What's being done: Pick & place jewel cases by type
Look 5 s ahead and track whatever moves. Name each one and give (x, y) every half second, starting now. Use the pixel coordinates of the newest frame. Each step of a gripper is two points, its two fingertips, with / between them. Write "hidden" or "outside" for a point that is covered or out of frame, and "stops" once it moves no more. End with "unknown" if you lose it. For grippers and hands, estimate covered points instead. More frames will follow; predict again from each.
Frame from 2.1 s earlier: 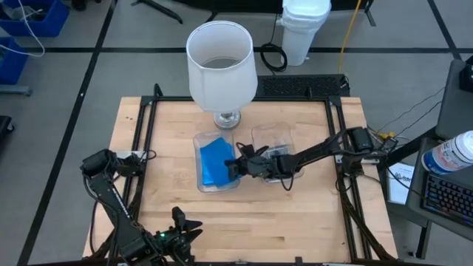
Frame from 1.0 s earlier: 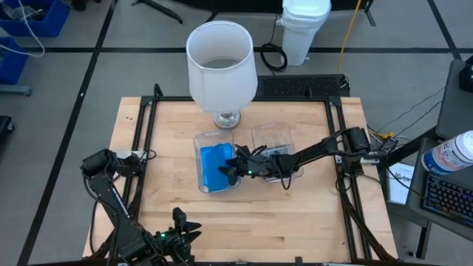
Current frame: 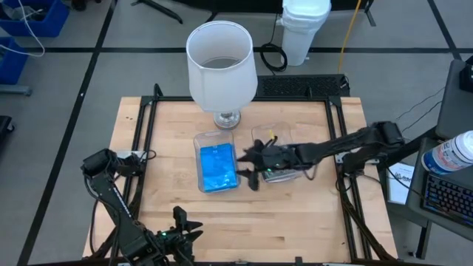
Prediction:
clear plastic bin: (276, 153) (276, 153) (276, 153) (276, 153) (276, 153) (276, 153) (276, 154) (273, 160) (271, 161) stops
black and clear jewel case: (276, 163) (276, 163) (276, 163) (276, 163) (276, 163) (276, 163) (276, 164) (273, 170) (270, 172) stops
robot's left gripper: (204, 223)/(204, 230) (216, 207)/(215, 216) (221, 186)/(220, 203) (221, 186)/(221, 202) (222, 187)/(222, 203) (223, 184)/(224, 200) (219, 185)/(220, 199) (212, 191)/(212, 192) (208, 190)/(208, 190) (209, 189)/(209, 190) (208, 190)/(207, 195)
robot's right gripper: (232, 170)/(235, 160) (266, 190)/(264, 179) (278, 183)/(276, 174) (284, 188)/(281, 180) (284, 190)/(281, 181) (284, 186)/(282, 178) (282, 190)/(279, 182) (273, 192)/(273, 191) (267, 192)/(267, 192) (264, 194)/(264, 194) (263, 198)/(264, 194)

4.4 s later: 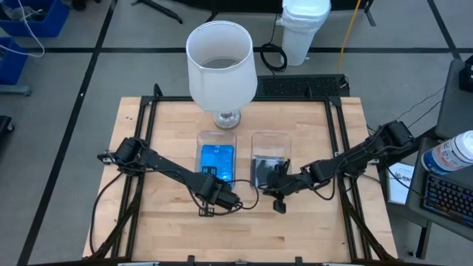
robot's left gripper: (209, 190)/(209, 190) (208, 191)/(208, 193) (211, 187)/(210, 199) (219, 187)/(217, 194) (196, 177)/(195, 178) (192, 169)/(192, 169) (180, 169)/(180, 169) (185, 173)/(185, 173) stops
robot's right gripper: (264, 194)/(264, 193) (263, 197)/(263, 195) (261, 201)/(262, 192) (261, 205)/(260, 197) (291, 164)/(291, 162) (302, 158)/(302, 158) (305, 156)/(305, 156) (298, 153)/(298, 153) stops

